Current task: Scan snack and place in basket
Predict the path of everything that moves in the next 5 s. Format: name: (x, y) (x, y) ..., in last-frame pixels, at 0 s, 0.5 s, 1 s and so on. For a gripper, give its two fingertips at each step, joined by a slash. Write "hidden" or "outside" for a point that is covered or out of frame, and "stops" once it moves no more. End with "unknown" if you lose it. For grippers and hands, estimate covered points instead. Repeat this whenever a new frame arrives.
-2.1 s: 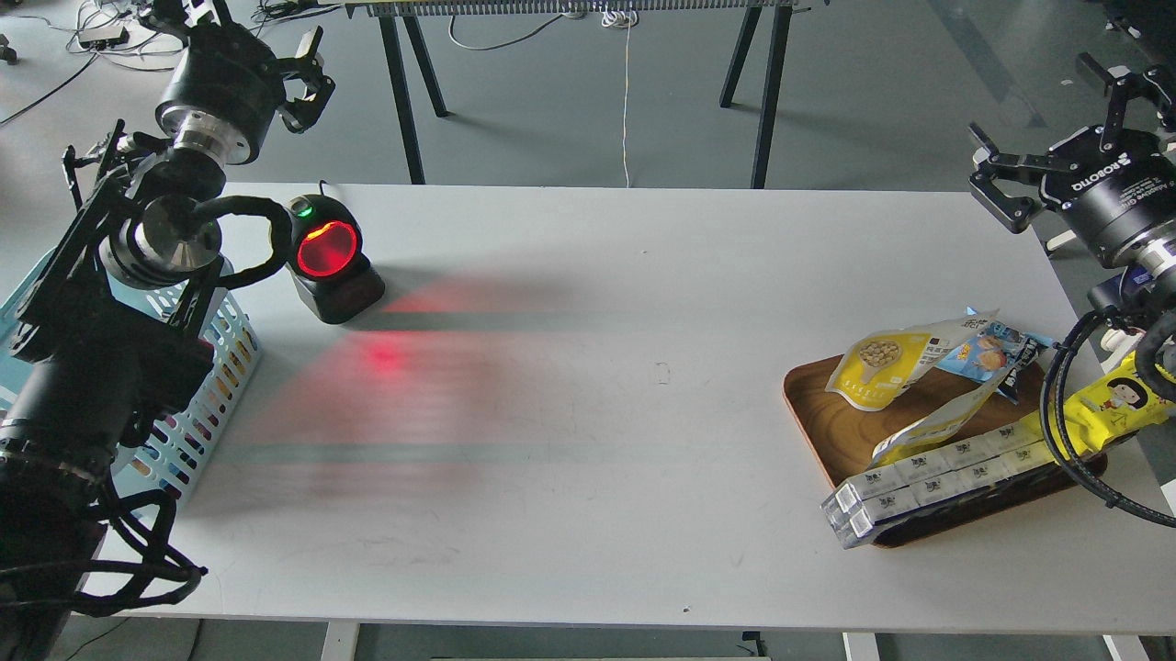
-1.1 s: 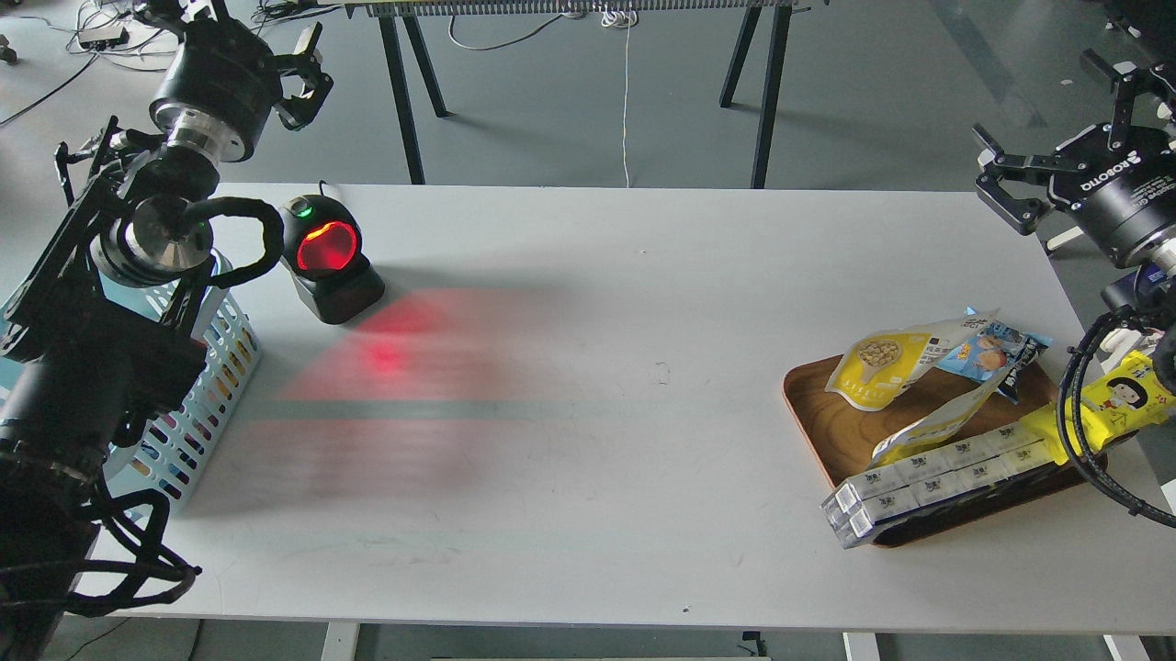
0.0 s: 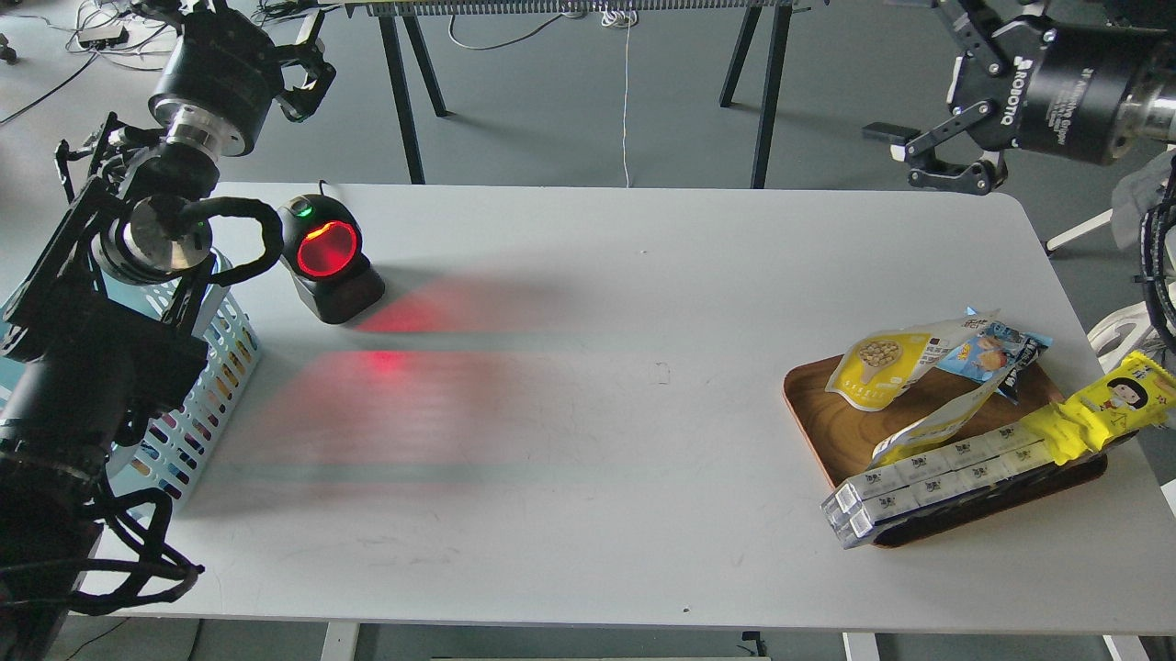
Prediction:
yellow and white snack pouch: (904, 360) (904, 360) (904, 360) (904, 360) (904, 360) (899, 351) (881, 241) (735, 181) (558, 225) (481, 300) (485, 345)
robot's right gripper: (859, 28)/(854, 145) (897, 164)/(921, 269) (897, 259)/(922, 347) (915, 287)/(932, 351) (919, 324)/(922, 333) (917, 324)/(917, 324) (923, 187)/(923, 187) (782, 103)/(782, 103) (554, 170)/(554, 170) (475, 255)/(475, 255) (504, 294)/(504, 294)

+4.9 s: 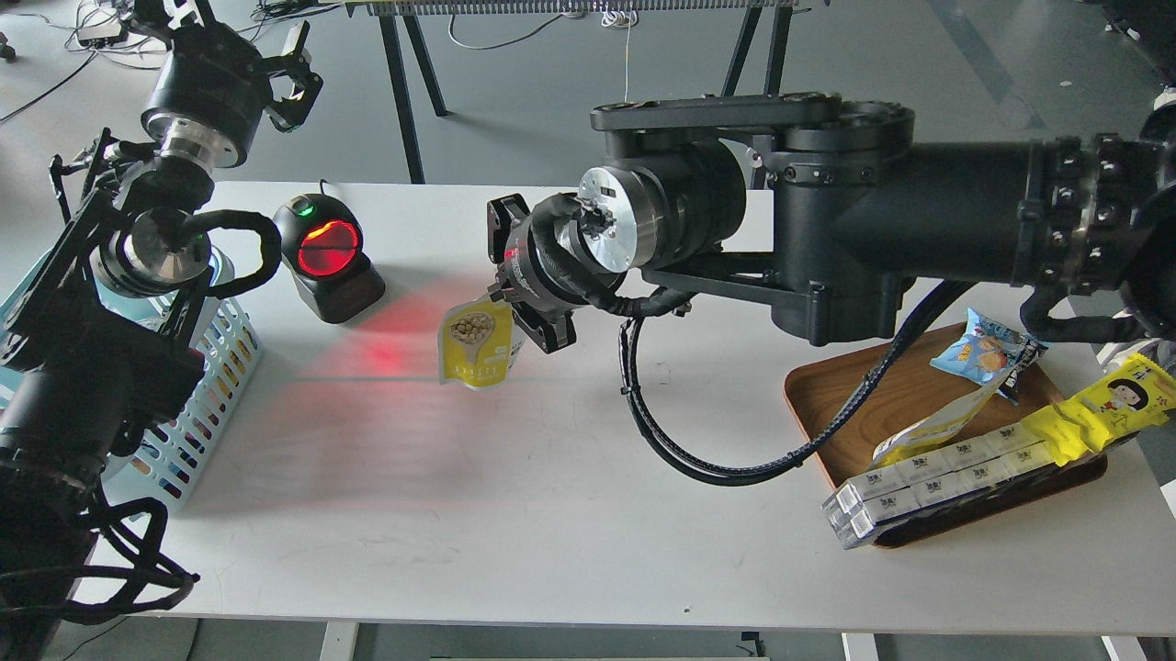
yellow and white snack pouch: (483, 342) (503, 371) stops
robot's left gripper: outside/(318, 41) outside/(317, 42) outside/(313, 44) outside/(262, 3) outside (288, 103)/(221, 111) (379, 237)/(307, 179) (488, 300)/(428, 239) (510, 357)/(456, 295) (508, 369)/(456, 313) (499, 369)/(455, 323)
robot's right gripper: (501, 288)/(501, 289) (517, 309)/(525, 329) (505, 272)/(538, 347) (577, 86)/(596, 184) outside/(854, 2) (1011, 26)/(920, 97) (981, 72)/(895, 134) (977, 77)/(892, 139) (972, 86)/(889, 148) (978, 102)/(895, 162) (979, 101)/(895, 160)

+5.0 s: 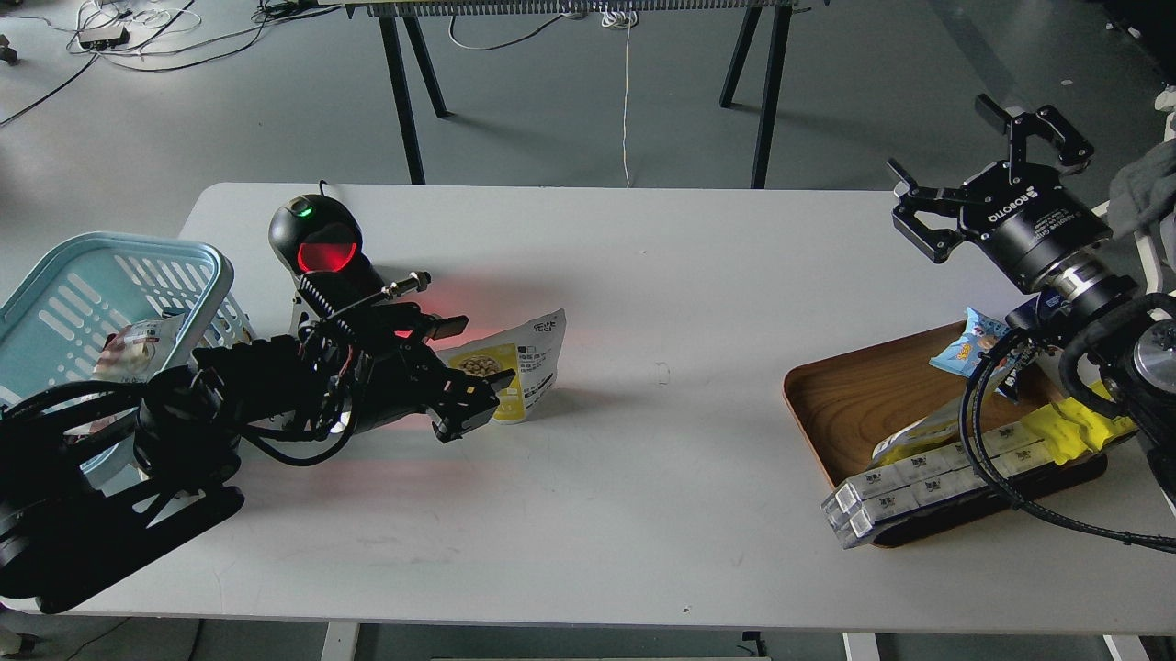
yellow and white snack pouch: (511, 367) (511, 367) (504, 351) (494, 330) (460, 303) (432, 300) (422, 296) (426, 282) (452, 267) (456, 249) (414, 283)
robot's left gripper: (499, 369)/(455, 323) (494, 372)/(456, 333) (481, 354)/(481, 354) (467, 321)/(467, 321) (408, 280)/(408, 280) (394, 282)/(394, 282) (385, 279)/(385, 279) (391, 267)/(391, 267) (418, 247)/(418, 247) (418, 247)/(418, 247) (385, 271)/(385, 271)

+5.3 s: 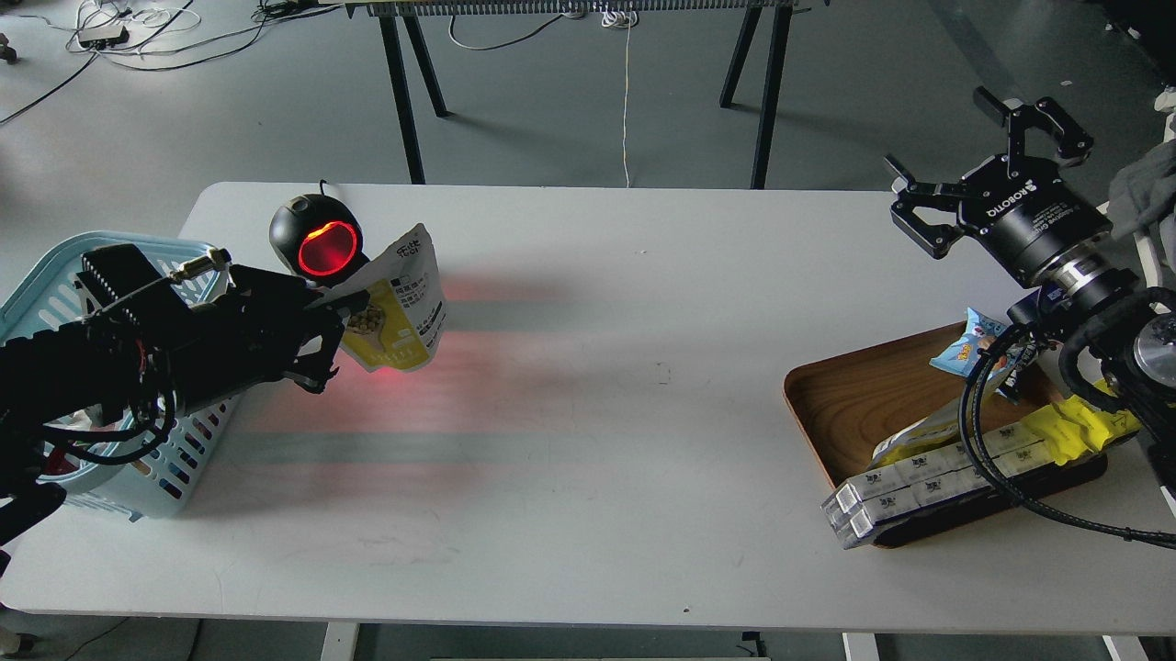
yellow and white snack pouch: (388, 305) (360, 299) (277, 262) (130, 254) (10, 260) (24, 355) (64, 384) (59, 393) stops
robot's left gripper: (354, 293)/(354, 293) (331, 297)/(331, 297) (234, 207)/(234, 207) (31, 125)/(31, 125) outside outside (4, 368)/outside outside outside outside outside/(273, 42)
robot's right gripper: (975, 96)/(892, 157) (976, 95)/(892, 156) (975, 96)/(891, 157) (973, 91)/(889, 153) (958, 95)/(876, 157) (949, 98)/(869, 161) (946, 100)/(867, 163) (946, 101)/(867, 165) (952, 80)/(871, 146) (967, 70)/(884, 141) (971, 86)/(892, 158)

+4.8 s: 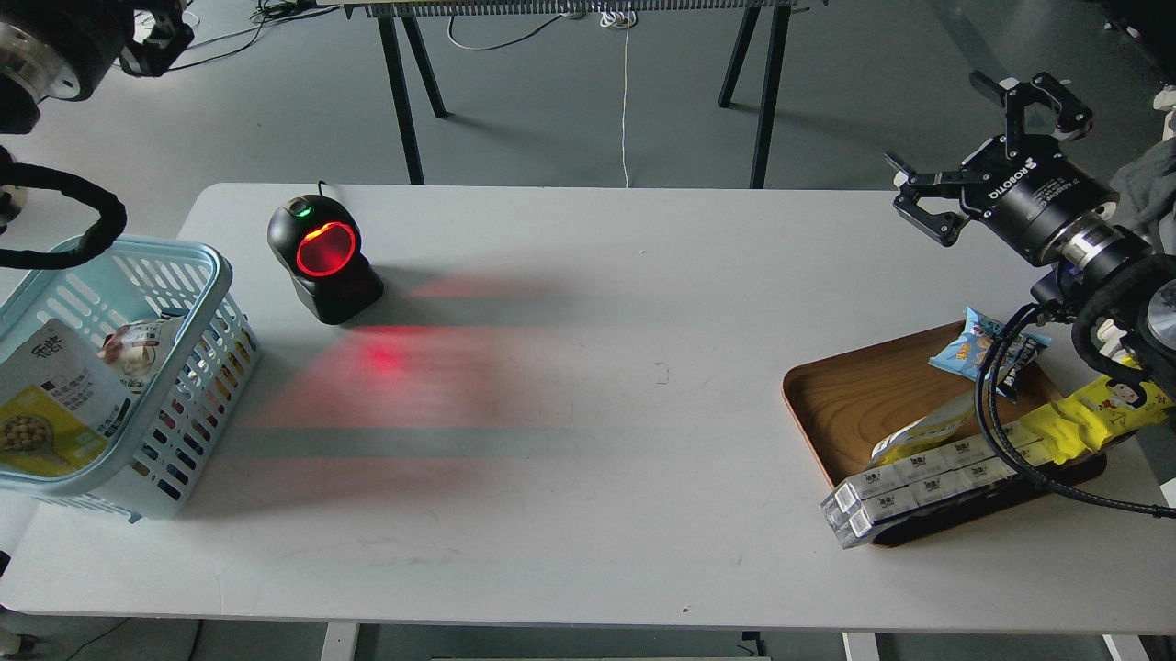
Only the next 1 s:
robot's left gripper: outside (235, 6)/(311, 87) (268, 20)/(342, 94)
robot's right gripper: (972, 81)/(892, 153) (984, 73)/(903, 150) (964, 54)/(889, 135)

